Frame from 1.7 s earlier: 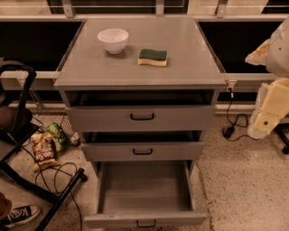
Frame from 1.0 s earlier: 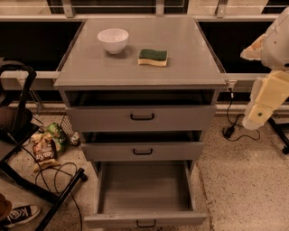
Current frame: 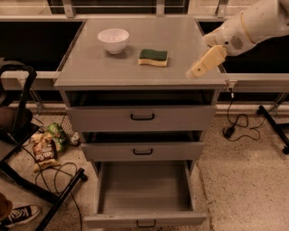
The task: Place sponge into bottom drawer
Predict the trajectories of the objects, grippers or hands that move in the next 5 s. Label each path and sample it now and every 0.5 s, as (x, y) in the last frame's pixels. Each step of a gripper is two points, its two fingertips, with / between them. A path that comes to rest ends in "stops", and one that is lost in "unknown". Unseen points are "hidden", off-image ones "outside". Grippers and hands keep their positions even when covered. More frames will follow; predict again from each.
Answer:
green and yellow sponge: (153, 58) (153, 58) (153, 58) (153, 58) (153, 58) (150, 58) (149, 58) (153, 59) (167, 64) (184, 89) (210, 125)
robot gripper: (189, 75)/(203, 40) (174, 70)/(191, 37) (158, 64)/(179, 34) (146, 62)/(169, 35) (143, 68)/(163, 46) (145, 67)/(161, 50) (147, 66)/(159, 52) (154, 66)/(163, 54) (168, 71)/(177, 58) (186, 98)/(195, 82) (211, 136)/(223, 118)

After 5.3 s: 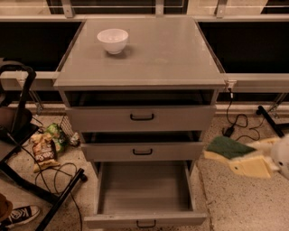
green and yellow sponge: (230, 152) (236, 153) (242, 154) (222, 166) (202, 179) (187, 188) (182, 191) (172, 190) (162, 186) (158, 185) (159, 185)
robot gripper: (230, 166)/(244, 146) (236, 166)/(249, 148) (242, 166)/(254, 151) (221, 177)/(232, 164) (201, 189)/(211, 177) (186, 198)/(195, 186) (181, 200)/(190, 189) (171, 199)/(179, 188) (161, 195)/(169, 184) (157, 193)/(166, 182) (158, 193)/(167, 182)

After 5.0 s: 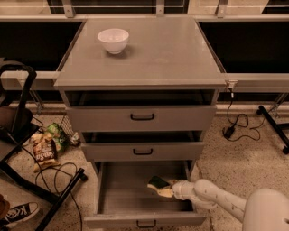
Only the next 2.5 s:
green and yellow sponge: (159, 185) (161, 191) (163, 198) stops
robot gripper: (158, 193)/(167, 182) (156, 195)/(171, 179) (154, 197)/(175, 176) (154, 197)/(175, 175) (155, 196)/(176, 171) (159, 192)/(181, 164)

